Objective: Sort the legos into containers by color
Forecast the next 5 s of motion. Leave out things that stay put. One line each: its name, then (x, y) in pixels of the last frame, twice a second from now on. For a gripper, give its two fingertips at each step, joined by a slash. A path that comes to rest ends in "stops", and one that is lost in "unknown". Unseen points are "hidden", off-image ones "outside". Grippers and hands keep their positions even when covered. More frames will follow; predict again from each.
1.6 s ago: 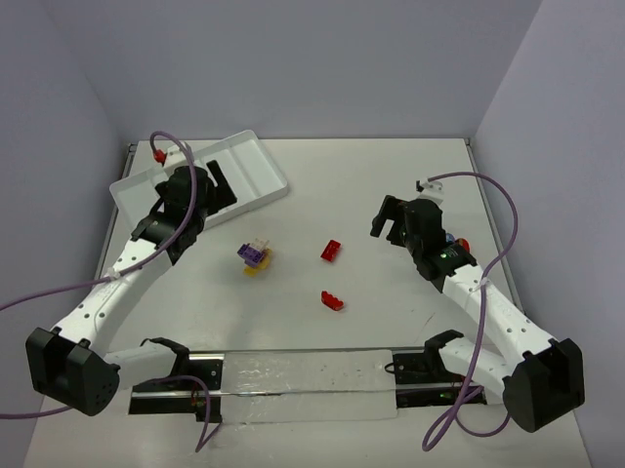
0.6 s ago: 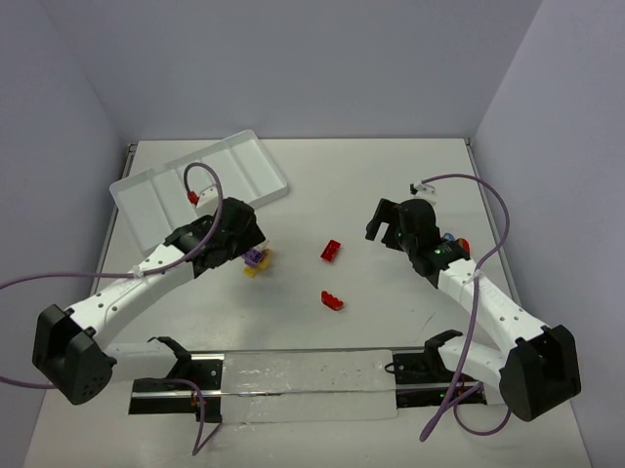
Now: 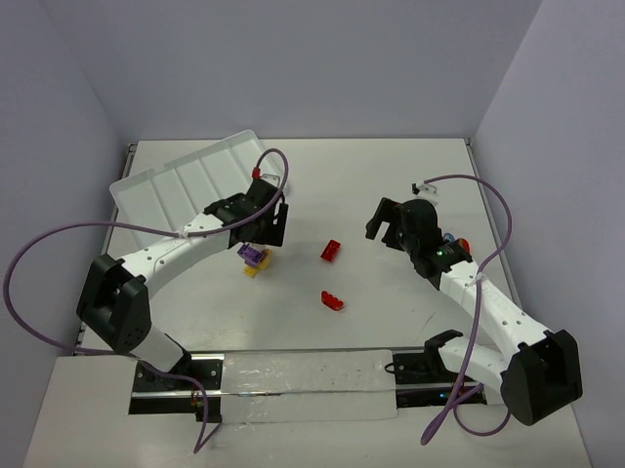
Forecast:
cream lego plate: (258, 246) (258, 246) (258, 246) (258, 245) (262, 238) (278, 224) (279, 219) (279, 216) (279, 220) (279, 229) (277, 237)
purple lego brick: (255, 259) (255, 259) (255, 259) (256, 258) (264, 251) (289, 235) (292, 229) (293, 225) (293, 229) (292, 241) (287, 256)
purple lego plate: (250, 254) (250, 254) (250, 254) (252, 253) (259, 246) (276, 234) (278, 231) (278, 228) (278, 232) (279, 240) (276, 247)
orange-brown lego plate: (260, 254) (260, 254) (260, 253) (260, 252) (266, 244) (290, 227) (290, 223) (290, 220) (290, 223) (290, 232) (285, 239)
yellow lego brick: (262, 261) (262, 261) (262, 261) (261, 261) (269, 253) (299, 233) (302, 227) (303, 223) (302, 226) (307, 232) (315, 235)
long yellow lego plate: (258, 262) (258, 262) (258, 262) (258, 262) (267, 255) (298, 235) (302, 228) (303, 224) (303, 228) (308, 235) (316, 239)
left gripper: (279, 245)/(285, 205) (276, 247)/(286, 209) (272, 248)/(286, 214) (266, 246)/(275, 228) (268, 236)/(271, 229) (283, 219)/(282, 212) (283, 215)/(282, 209) (282, 213)/(281, 207) (282, 216)/(281, 210) (283, 225)/(282, 219) (280, 233)/(279, 227)
right gripper: (369, 238)/(384, 243) (369, 238)/(384, 243) (368, 239)/(384, 243) (367, 241)/(383, 245) (365, 240)/(381, 245) (345, 234)/(370, 247) (322, 240)/(347, 248) (304, 246)/(321, 251) (301, 240)/(311, 246) (308, 244)/(314, 249) (315, 248)/(322, 252)

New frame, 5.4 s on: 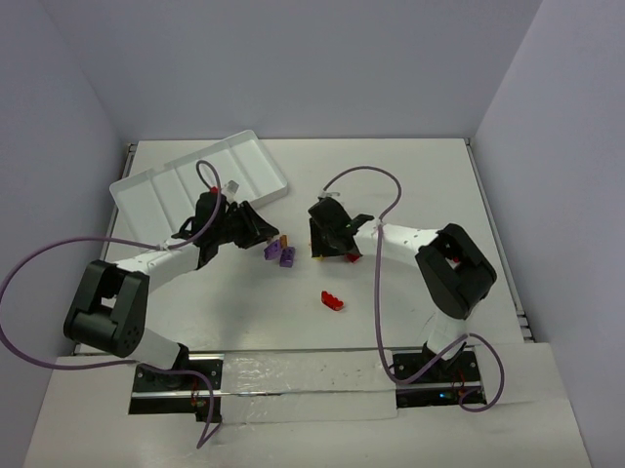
cream lego plate: (274, 239) (270, 227) (269, 226) (268, 226) (267, 228) (265, 230) (260, 233) (258, 233) (249, 215) (228, 170) (225, 173)
purple lego plate: (272, 250) (270, 238) (269, 236) (268, 237) (267, 238) (268, 239) (288, 231) (347, 232) (348, 243) (347, 235) (347, 235)
orange-brown lego plate: (283, 242) (281, 230) (280, 228) hidden hidden (390, 173) (433, 152) (438, 149) stops
left gripper: (277, 235)/(276, 230) (273, 223)/(272, 217) (272, 222)/(271, 216) (271, 222)/(270, 216) (270, 223)/(270, 217) (269, 225)/(269, 218) (263, 230)/(266, 224) (259, 232)/(263, 225) (248, 213)/(253, 206) (227, 169)/(234, 160) (226, 173)/(234, 164)
right gripper: (313, 255)/(326, 255) (288, 231)/(312, 234) (277, 238)/(299, 241) (272, 240)/(288, 243) (271, 239)/(280, 243) (271, 238)/(277, 242) (290, 233)/(295, 238) (347, 235)/(352, 239) (348, 244)/(360, 246) (352, 235)/(366, 237) (374, 225)/(389, 228)

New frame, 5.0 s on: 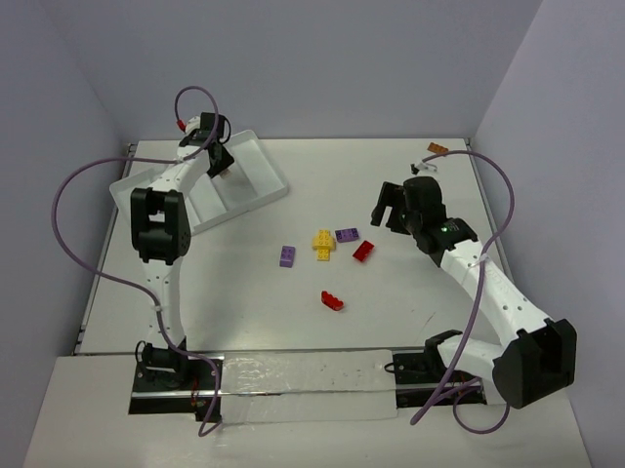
purple lego brick: (287, 256) (287, 256) (287, 256) (287, 256) (269, 238) (229, 199) (197, 188) stops
left gripper: (225, 171)/(232, 162) (248, 203)/(258, 187) (271, 235)/(283, 211) (289, 261)/(302, 235) (270, 242)/(277, 233) (230, 200)/(237, 192) (199, 186)/(205, 178) (189, 190)/(209, 172) (285, 197)/(291, 159) (320, 237)/(337, 202) (325, 241)/(342, 207)
right gripper: (374, 224)/(389, 227) (374, 232)/(390, 235) (373, 240)/(391, 243) (373, 246)/(392, 250) (373, 243)/(391, 246) (372, 241)/(389, 244) (371, 237)/(388, 240) (369, 232)/(385, 234) (371, 231)/(386, 233) (375, 238)/(390, 241) (376, 240)/(391, 243)

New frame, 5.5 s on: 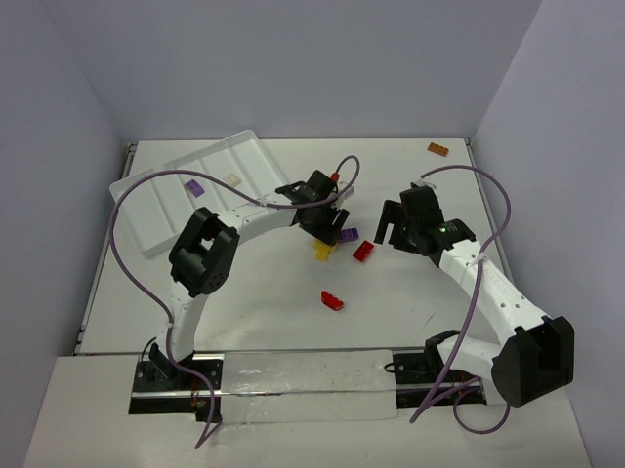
yellow lego brick: (324, 245) (317, 253) (315, 254) (315, 254) (313, 253) (312, 246) (314, 231) (318, 228) (320, 227) (313, 221) (284, 191)
long yellow lego plate: (324, 246) (318, 255) (316, 256) (316, 256) (315, 256) (314, 248) (317, 231) (323, 227) (327, 226) (335, 231) (343, 233)
left gripper: (330, 245)/(347, 212) (326, 255)/(337, 219) (322, 255)/(334, 218) (321, 260)/(338, 227) (320, 258)/(337, 232) (318, 248)/(327, 233) (317, 228)/(320, 220) (321, 224)/(325, 217) (323, 223)/(326, 216) (314, 218)/(319, 211) (284, 188)/(289, 182)
right gripper: (377, 243)/(392, 245) (376, 243)/(391, 245) (375, 243)/(390, 245) (374, 243)/(389, 245) (373, 243)/(389, 245) (368, 240)/(385, 243) (354, 233)/(376, 239) (337, 230)/(358, 237) (333, 221)/(344, 226) (336, 222)/(341, 225) (343, 225)/(348, 228)

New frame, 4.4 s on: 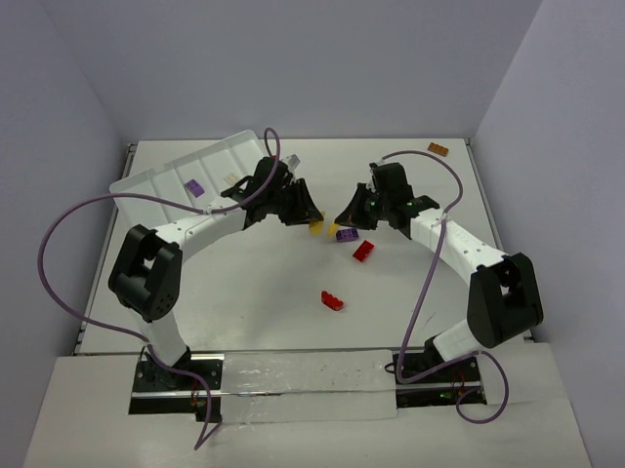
yellow lego brick: (316, 225) (289, 195) (256, 167) (257, 170) stops
long yellow lego plate: (334, 230) (342, 233) (353, 231) (355, 232) (358, 233) (348, 227) (335, 214) (327, 207) (320, 203) (318, 204) (299, 177)
left gripper: (317, 222)/(322, 215) (289, 191)/(294, 185) (252, 166)/(259, 158) (270, 169)/(267, 150) (287, 172)/(275, 141) (292, 193)/(276, 157) (293, 211)/(272, 179) (314, 215)/(286, 189) (324, 218)/(298, 192) (325, 208)/(313, 198) (303, 181)/(295, 173)
right gripper: (335, 221)/(340, 224) (341, 225)/(346, 228) (352, 224)/(356, 227) (349, 225)/(354, 228) (346, 225)/(351, 228) (335, 218)/(340, 221) (327, 201)/(331, 205) (322, 190)/(326, 194) (317, 184)/(321, 189) (317, 184)/(320, 188) (335, 183)/(341, 195)

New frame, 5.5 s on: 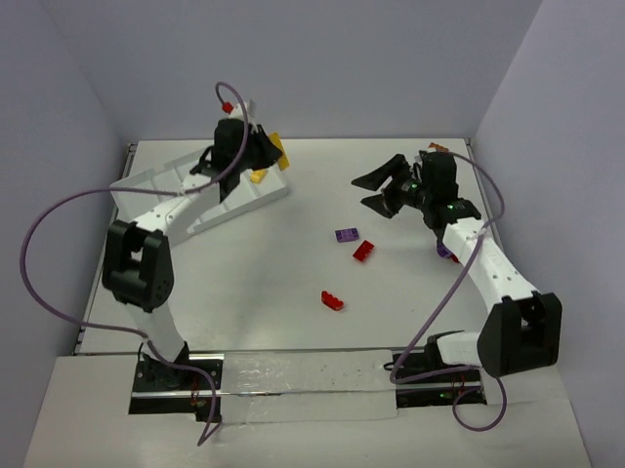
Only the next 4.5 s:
long yellow lego plate: (279, 150) (266, 152) (259, 170) (262, 178) stops
left gripper: (280, 155)/(275, 148) (265, 152)/(266, 145) (254, 166)/(264, 158) (251, 170)/(268, 160) (256, 148)/(255, 123) (265, 137)/(244, 97) (261, 148)/(239, 107) (250, 147)/(227, 107) (245, 149)/(223, 108) (248, 152)/(230, 112)
right gripper: (353, 182)/(361, 202) (377, 193)/(392, 206) (389, 201)/(405, 210) (390, 201)/(406, 210) (393, 195)/(408, 202) (397, 170)/(411, 175) (405, 148)/(417, 153) (414, 139)/(426, 148) (413, 131)/(425, 143) (420, 122)/(429, 139)

